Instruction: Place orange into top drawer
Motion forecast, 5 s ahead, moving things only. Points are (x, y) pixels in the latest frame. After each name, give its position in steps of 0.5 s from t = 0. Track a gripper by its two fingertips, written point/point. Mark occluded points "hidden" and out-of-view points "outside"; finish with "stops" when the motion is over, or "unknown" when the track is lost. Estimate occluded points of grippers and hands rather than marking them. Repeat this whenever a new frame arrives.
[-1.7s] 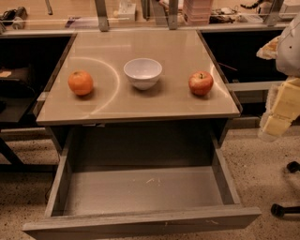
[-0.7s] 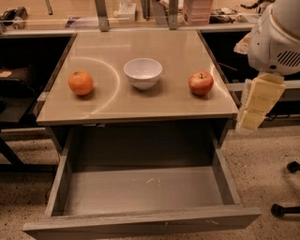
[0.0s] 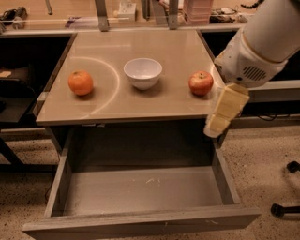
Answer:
robot gripper with yellow fingers: (211, 134)/(216, 61) (188, 122)/(197, 55) (165, 111)/(178, 48) (139, 104)/(153, 45) (104, 106)/(114, 46) (100, 104)/(111, 46) (85, 96)/(102, 44) (84, 97)/(100, 45) (80, 97)/(93, 46) (79, 97)/(89, 47) (82, 97)/(92, 49)

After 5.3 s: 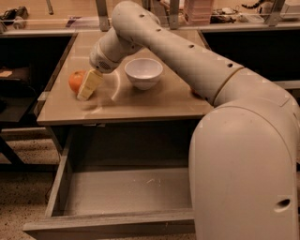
orange: (81, 83) (81, 80) (82, 78) (82, 78) (82, 78) (84, 76) (85, 76) (88, 85) (90, 93) (97, 104) (113, 130)
robot gripper with yellow fingers: (82, 98)/(92, 50) (81, 92)/(87, 62) (81, 88)/(86, 67) (81, 88)/(86, 67) (81, 88)/(86, 67) (83, 87)/(89, 65) (84, 89)/(90, 64) (86, 100)/(93, 73) (88, 110)/(96, 83) (93, 121)/(103, 93) (105, 148)/(117, 119)

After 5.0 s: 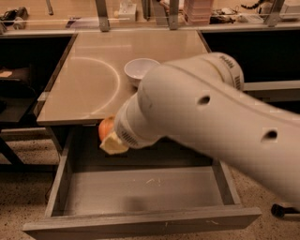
orange: (113, 130) (125, 152) (126, 155) (131, 164) (134, 168) (133, 170) (132, 171) (131, 173) (129, 174) stops
robot gripper with yellow fingers: (105, 148)/(117, 119) (117, 168)/(130, 140) (118, 171)/(130, 143) (123, 179)/(135, 154) (126, 182)/(138, 158) (125, 183)/(137, 160) (125, 184)/(136, 162) (124, 186)/(136, 164) (121, 187)/(134, 165) (121, 187)/(134, 165) (116, 193)/(142, 162)

